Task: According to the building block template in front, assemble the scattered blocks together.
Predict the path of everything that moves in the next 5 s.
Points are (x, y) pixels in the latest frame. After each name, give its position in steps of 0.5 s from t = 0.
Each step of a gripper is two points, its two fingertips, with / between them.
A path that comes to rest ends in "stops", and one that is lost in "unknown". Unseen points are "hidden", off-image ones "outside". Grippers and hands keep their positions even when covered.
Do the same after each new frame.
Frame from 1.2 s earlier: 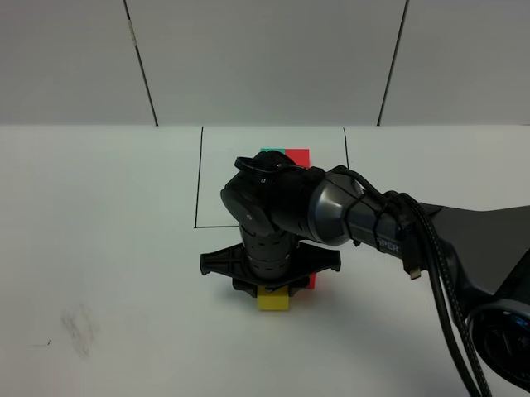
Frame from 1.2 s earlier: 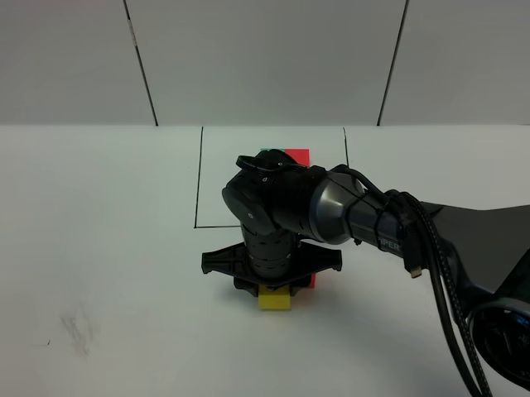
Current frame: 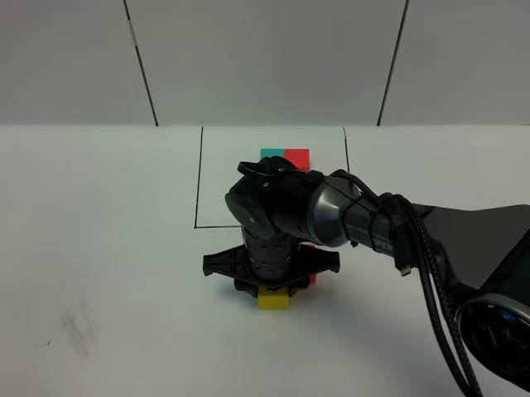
black robot gripper: (256, 296)/(291, 295) (251, 293)/(293, 290) (246, 290)/(294, 284) (241, 286)/(296, 279) (278, 218)/(333, 207) outside outside outside outside outside outside

